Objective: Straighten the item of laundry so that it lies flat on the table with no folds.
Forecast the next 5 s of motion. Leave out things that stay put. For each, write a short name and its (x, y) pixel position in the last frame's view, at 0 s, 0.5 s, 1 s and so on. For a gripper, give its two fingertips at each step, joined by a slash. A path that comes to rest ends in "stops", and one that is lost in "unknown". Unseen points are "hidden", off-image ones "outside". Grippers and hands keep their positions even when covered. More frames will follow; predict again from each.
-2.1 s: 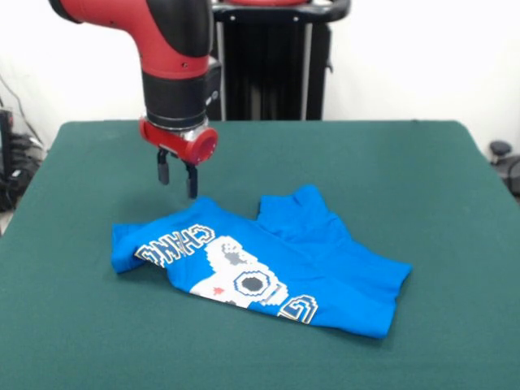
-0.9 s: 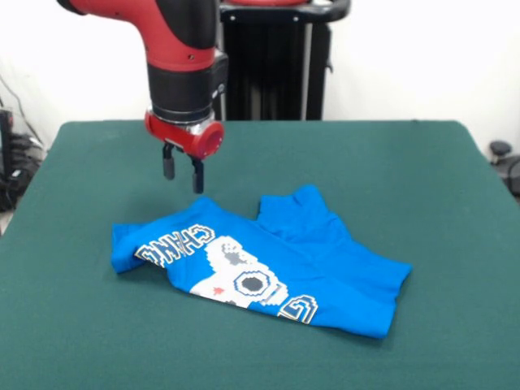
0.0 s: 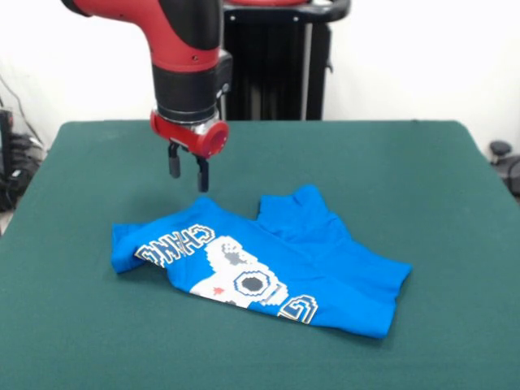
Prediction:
gripper: (200, 191)/(180, 180) (201, 194)/(181, 183) (207, 201)/(188, 190) (209, 202)/(190, 191) (209, 202)/(190, 191) (209, 202)/(190, 191) (209, 202)/(189, 191) (215, 203)/(195, 192) (216, 203)/(196, 193) (214, 204)/(195, 194) (206, 206)/(187, 195)

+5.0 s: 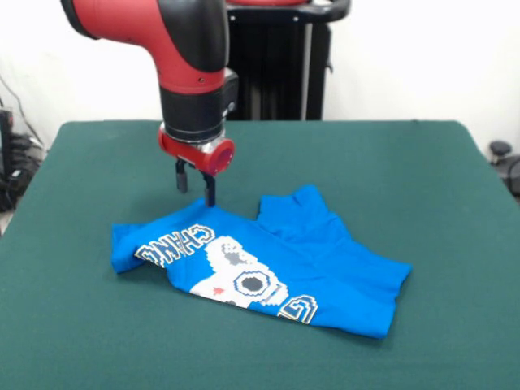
blue t-shirt: (269, 262) (269, 262) (269, 262) (269, 262) (269, 262) (269, 262) (268, 262) (268, 262) (267, 261) (261, 259) (256, 258)
gripper: (206, 206)/(187, 195) (201, 204)/(182, 192) (201, 204)/(182, 193) (205, 207)/(185, 196) (209, 211)/(189, 199) (209, 213)/(190, 201) (208, 212)/(196, 205) (205, 209)/(205, 209) (201, 208)/(201, 208) (174, 213)/(174, 213) (141, 227)/(141, 227)

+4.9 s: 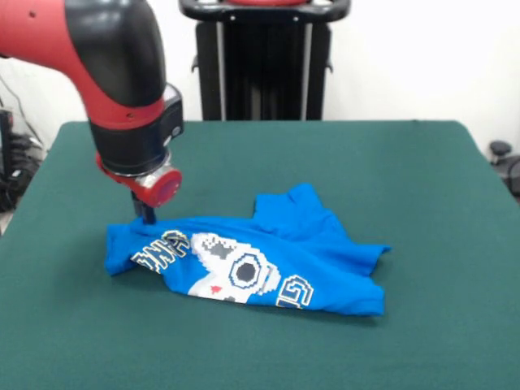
blue t-shirt: (256, 258) (254, 258) (255, 259) (250, 260) (233, 264) (228, 268) (222, 271) (216, 276) (214, 277) (212, 278) (208, 284)
gripper: (147, 222)/(147, 222) (136, 238)/(136, 238) (148, 239)/(148, 239) (118, 263)/(118, 263) (79, 289)/(79, 289) (76, 297)/(76, 297) (58, 307)/(58, 307) (52, 313)/(52, 313) (52, 313)/(52, 313) (49, 310)/(49, 310) (41, 311)/(14, 285)

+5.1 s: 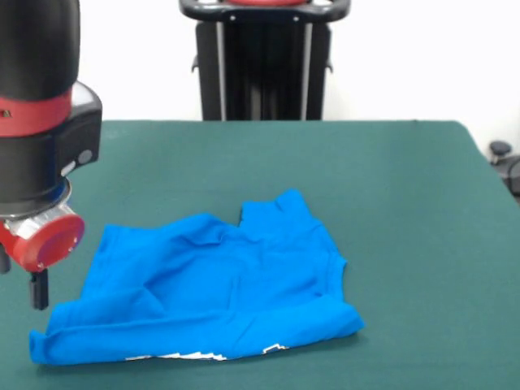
gripper: (33, 307)/(6, 280) (18, 298)/outside (30, 298)/(3, 272) (56, 300)/(29, 276) (100, 300)/(75, 278) (156, 295)/(136, 268) (172, 292)/(156, 263) (153, 280)/(139, 253) (164, 276)/(152, 250) (180, 274)/(167, 249) (174, 277)/(162, 251)

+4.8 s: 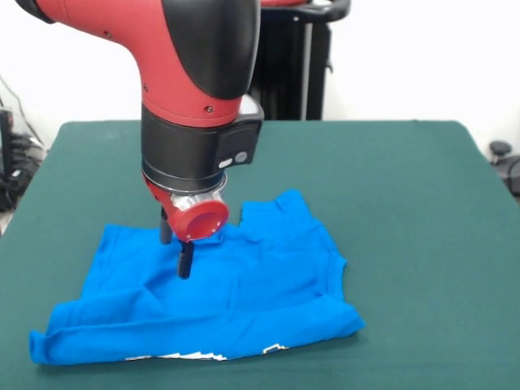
gripper: (180, 275)/(167, 249) (170, 276)/(159, 250) (193, 276)/(180, 250) (225, 274)/(209, 248) (233, 271)/(219, 245) (238, 273)/(224, 247) (244, 271)/(230, 244) (272, 252)/(258, 226) (296, 251)/(283, 224) stops

